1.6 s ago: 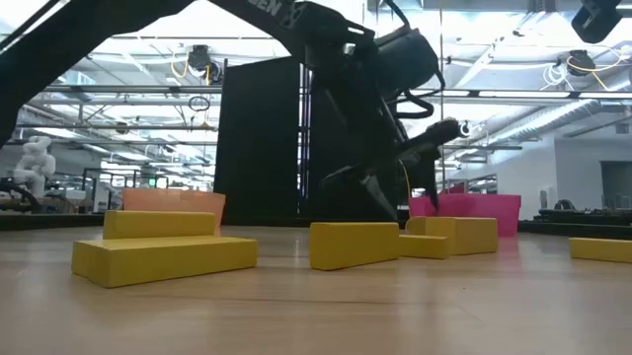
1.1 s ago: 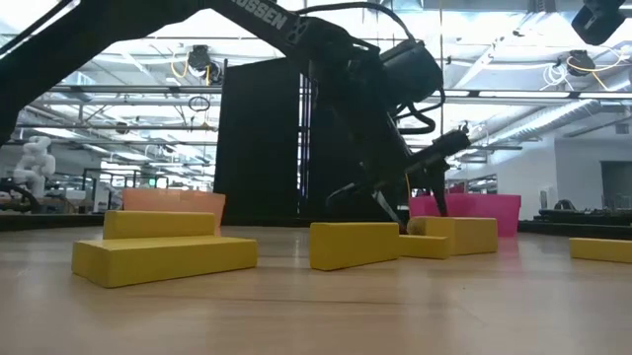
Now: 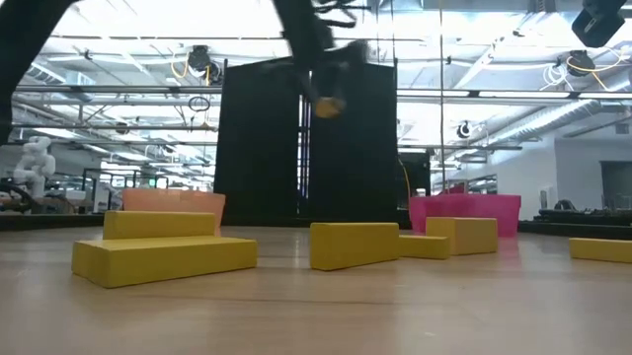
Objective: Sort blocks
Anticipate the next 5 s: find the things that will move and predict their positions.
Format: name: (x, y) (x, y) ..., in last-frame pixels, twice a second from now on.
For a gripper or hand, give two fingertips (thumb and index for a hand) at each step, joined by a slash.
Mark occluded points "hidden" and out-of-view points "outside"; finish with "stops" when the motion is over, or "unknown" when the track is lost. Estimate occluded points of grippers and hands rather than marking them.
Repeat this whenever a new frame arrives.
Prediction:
robot's left gripper: (321, 112)/(335, 109) (218, 143)/(229, 147) (178, 193)/(192, 192) (185, 208)/(202, 206) (185, 198)/(218, 193) (259, 115)/(287, 95) (369, 95)/(401, 52) (410, 129)/(454, 95) (413, 175)/(467, 148) (415, 197)/(472, 178) (441, 215)/(502, 195)
robot's right gripper: outside outside outside outside outside outside outside outside/(551, 10) outside/(551, 13) stops

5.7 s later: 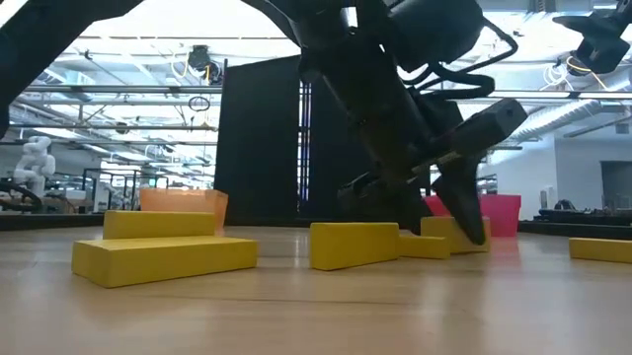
yellow rectangular block: (455, 235) (363, 145) (250, 99) (195, 143) (189, 187) hidden hidden hidden hidden hidden hidden
robot's left gripper: (441, 260)/(477, 255) (418, 150)/(436, 145) (232, 92)/(242, 96) (192, 154)/(206, 154) (181, 203)/(195, 203) (167, 207)/(196, 209) (191, 177)/(224, 180) (242, 130)/(272, 109) (171, 133)/(214, 105) (119, 225)/(153, 221) (123, 248)/(138, 251)

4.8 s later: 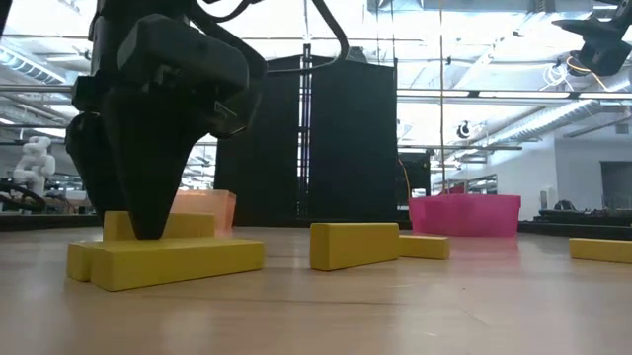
yellow rectangular block: (159, 234) (160, 224) (200, 142) (208, 111) hidden hidden hidden hidden hidden hidden hidden
flat yellow block: (154, 259) (174, 250) stops
robot's left gripper: (116, 244)/(146, 244) (130, 241)/(142, 241) (191, 137)/(205, 137) (202, 120)/(215, 119) (201, 178)/(214, 179) (203, 206)/(216, 208) (195, 205)/(219, 210) (202, 150)/(226, 151) (229, 81)/(256, 58) (210, 121)/(245, 91) (154, 178)/(185, 151)
robot's right gripper: outside/(551, 22) outside/(551, 23) outside/(547, 27) outside/(547, 28) outside/(548, 33) (563, 1)/(550, 41) stops

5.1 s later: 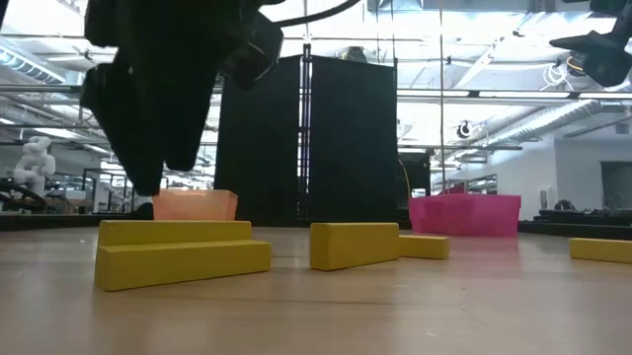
flat yellow block: (174, 250) (171, 249) (167, 247) (176, 218) (192, 170) (206, 140) (211, 180) hidden hidden hidden hidden
robot's left gripper: (146, 188)/(177, 163) (157, 204)/(192, 185) (149, 248)/(174, 246) (168, 201)/(173, 199) (202, 114)/(207, 114) (201, 144)/(206, 145) (207, 180)/(212, 180) (209, 206)/(216, 206) (214, 199)/(231, 199) (237, 140)/(251, 137) (289, 90)/(309, 73)

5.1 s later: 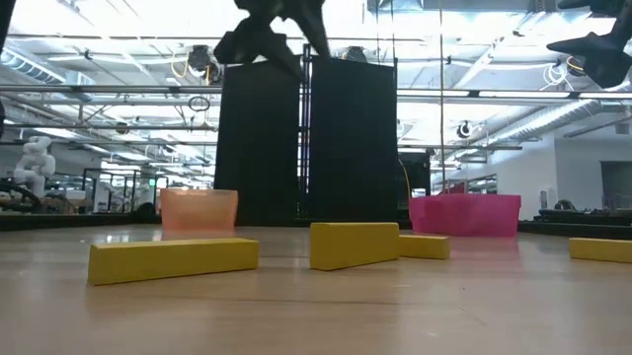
yellow rectangular block: (354, 246) (354, 246) (354, 246) (350, 245) (344, 241) (336, 158) (310, 62) (266, 60) (230, 98) (215, 129) (212, 166)
person's hand: outside outside outside outside (576, 156)/(571, 165) (574, 153)/(569, 164) (580, 150)/(577, 162) outside outside (590, 197)/(586, 206) (556, 198)/(554, 207)
robot's left gripper: (303, 79)/(324, 58) (322, 134)/(351, 111) (330, 195)/(365, 175) (339, 228)/(377, 213) (327, 256)/(348, 252) (335, 195)/(346, 190) (305, 43)/(312, 35) (263, 73)/(270, 70) (225, 104)/(231, 104) (213, 133)/(219, 133) (210, 171)/(216, 170)
robot's right gripper: (556, 11)/(546, 47) (560, 26)/(552, 61) (562, 30)/(555, 65) (563, 32)/(555, 67) (563, 33)/(556, 68) (563, 32)/(556, 68) (562, 31)/(555, 67) (559, 28)/(553, 63) (556, 32)/(551, 66) stops

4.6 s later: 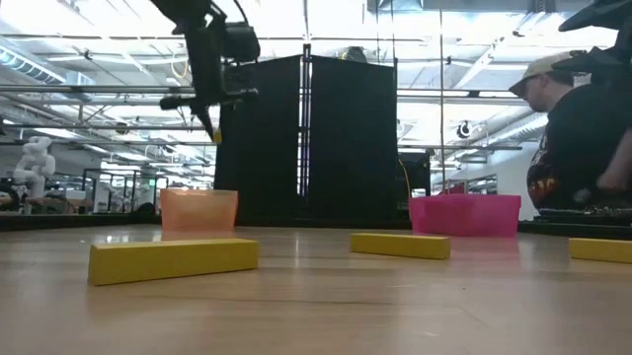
yellow rectangular block: (217, 136) (209, 170) (195, 189) (199, 204) (210, 211) stops
person's hand: (581, 192)/(576, 202) (556, 198)/(554, 207) (559, 200)/(555, 208) (564, 204)/(560, 210) (570, 206)/(566, 212) (570, 206)/(566, 212) (566, 206)/(562, 212) (549, 208)/(546, 215) (523, 211)/(521, 219) outside outside
robot's left gripper: (215, 141)/(221, 141) (207, 176)/(213, 175) (187, 201)/(194, 201) (182, 201)/(199, 199) (226, 169)/(248, 165) (306, 107)/(320, 91) (361, 80)/(371, 60) (402, 110)/(408, 95) (416, 160)/(420, 153) (410, 198)/(405, 201) (406, 212)/(402, 219)

